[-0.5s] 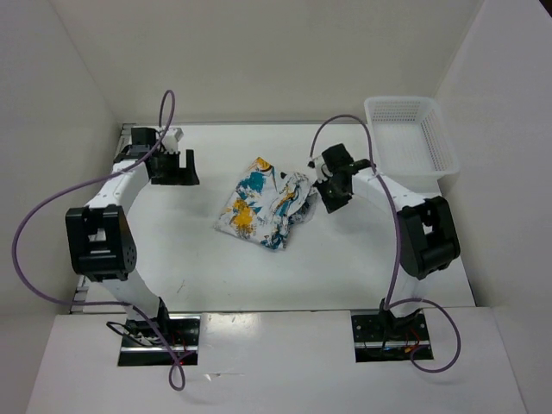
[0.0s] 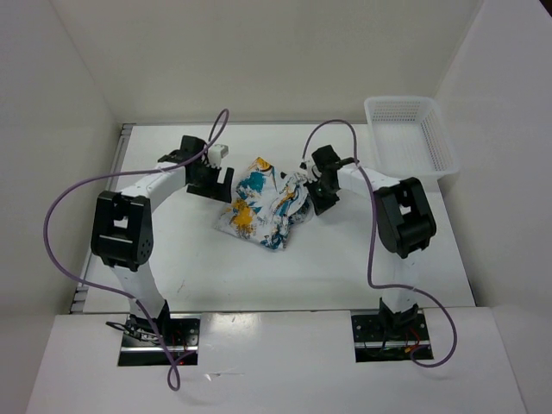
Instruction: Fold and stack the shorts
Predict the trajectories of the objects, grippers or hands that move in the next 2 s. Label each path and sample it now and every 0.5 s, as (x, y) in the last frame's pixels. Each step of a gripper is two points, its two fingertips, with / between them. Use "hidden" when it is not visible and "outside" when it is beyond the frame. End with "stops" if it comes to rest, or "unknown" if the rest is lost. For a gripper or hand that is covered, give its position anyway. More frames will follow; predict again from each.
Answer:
robot's left gripper: (208, 195)/(231, 201) (203, 197)/(226, 202) (195, 187)/(220, 193) (144, 172)/(173, 172) (123, 183)/(152, 179)
robot's right gripper: (316, 214)/(316, 214) (297, 183)/(297, 183) (303, 170)/(303, 170) (350, 169)/(380, 163) (377, 202)/(409, 200)

